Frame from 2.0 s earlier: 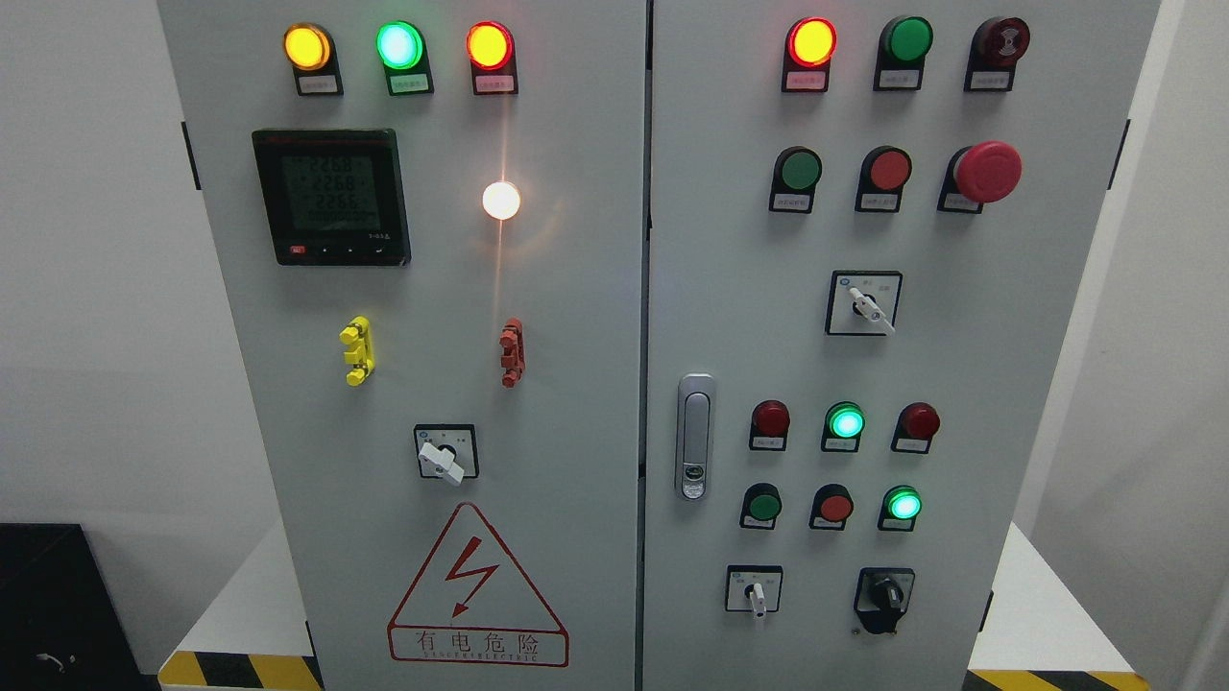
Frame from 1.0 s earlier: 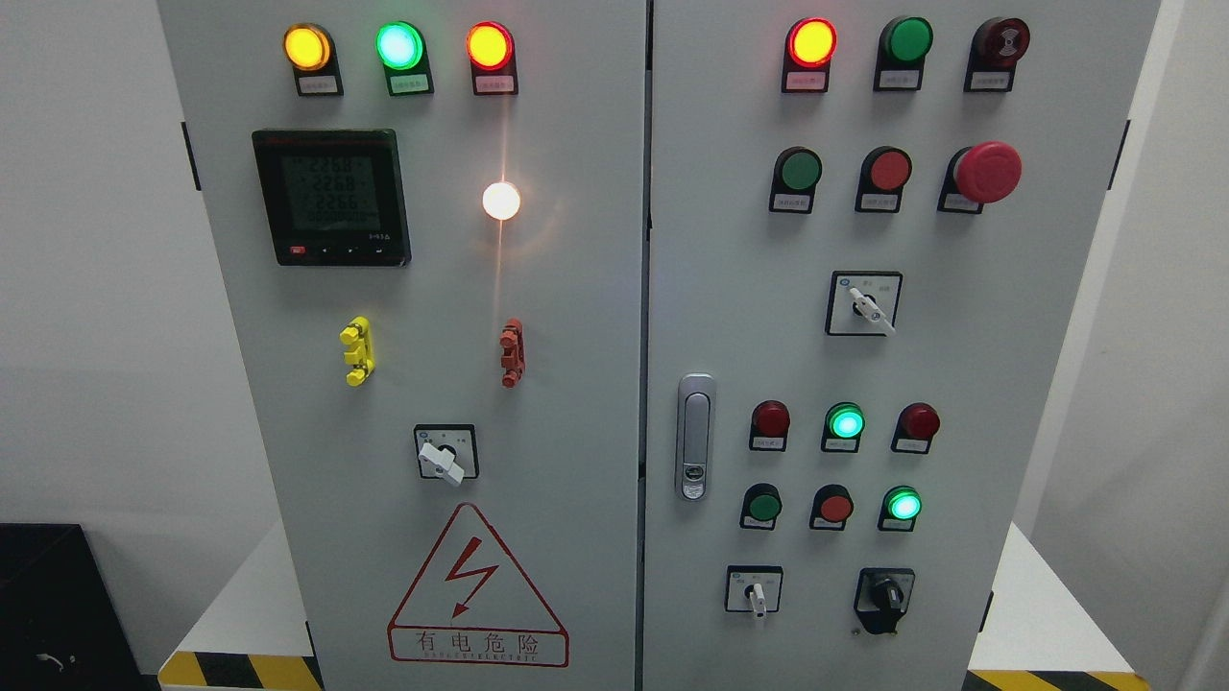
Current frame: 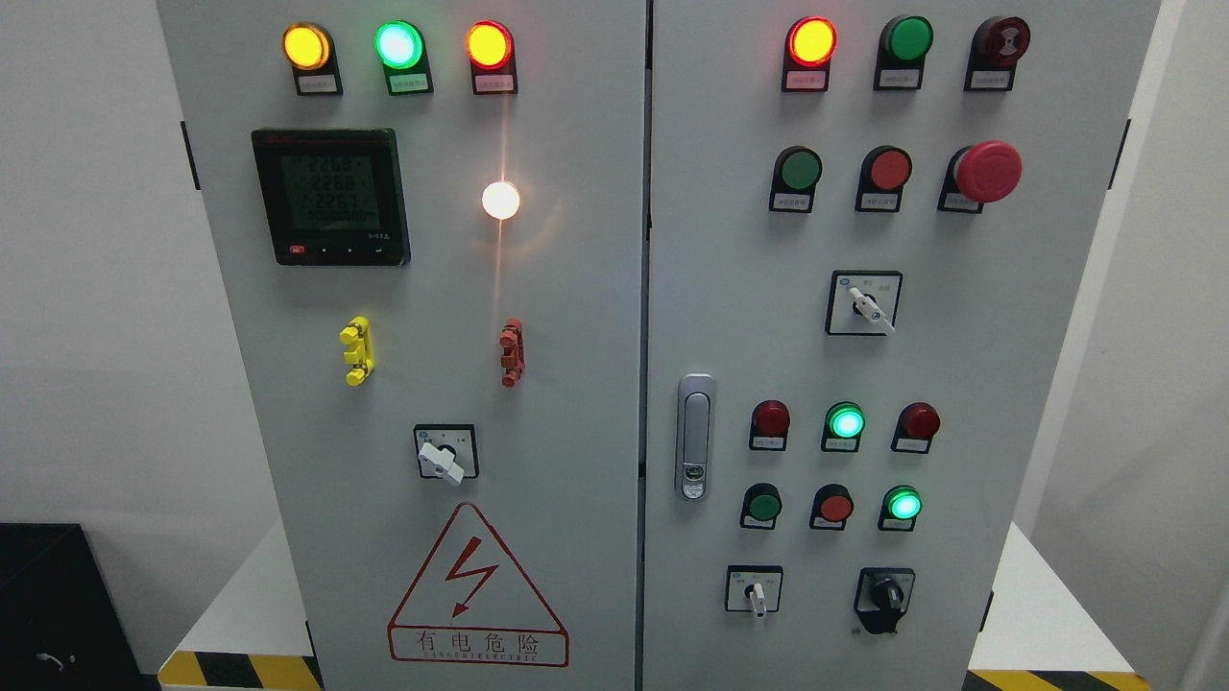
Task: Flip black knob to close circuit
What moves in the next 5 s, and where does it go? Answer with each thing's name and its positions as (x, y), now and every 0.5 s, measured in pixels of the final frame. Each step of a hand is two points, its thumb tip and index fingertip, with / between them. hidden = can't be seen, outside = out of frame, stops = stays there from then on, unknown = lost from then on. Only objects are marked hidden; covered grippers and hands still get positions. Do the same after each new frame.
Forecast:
right robot hand: outside outside outside outside outside outside (845, 655)/(938, 642) (845, 623)/(942, 614) (853, 615)/(949, 605) (864, 616)/(960, 608) (869, 616)/(968, 608)

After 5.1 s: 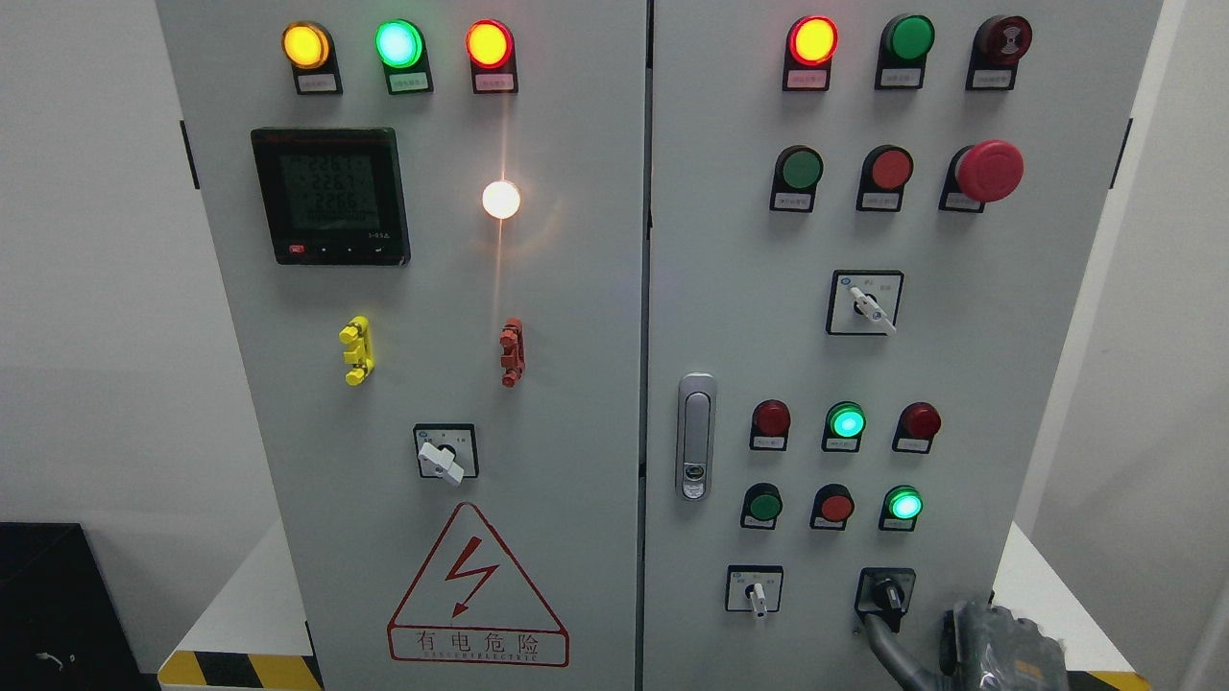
right robot hand: (870, 616)/(970, 608) (879, 618)/(977, 608) (891, 623)/(987, 606) (899, 626)/(995, 605) (900, 625)/(998, 605) (897, 624)/(995, 608) (889, 630)/(985, 618) (880, 638)/(972, 631) (863, 642)/(957, 636) (845, 646)/(940, 639) outside

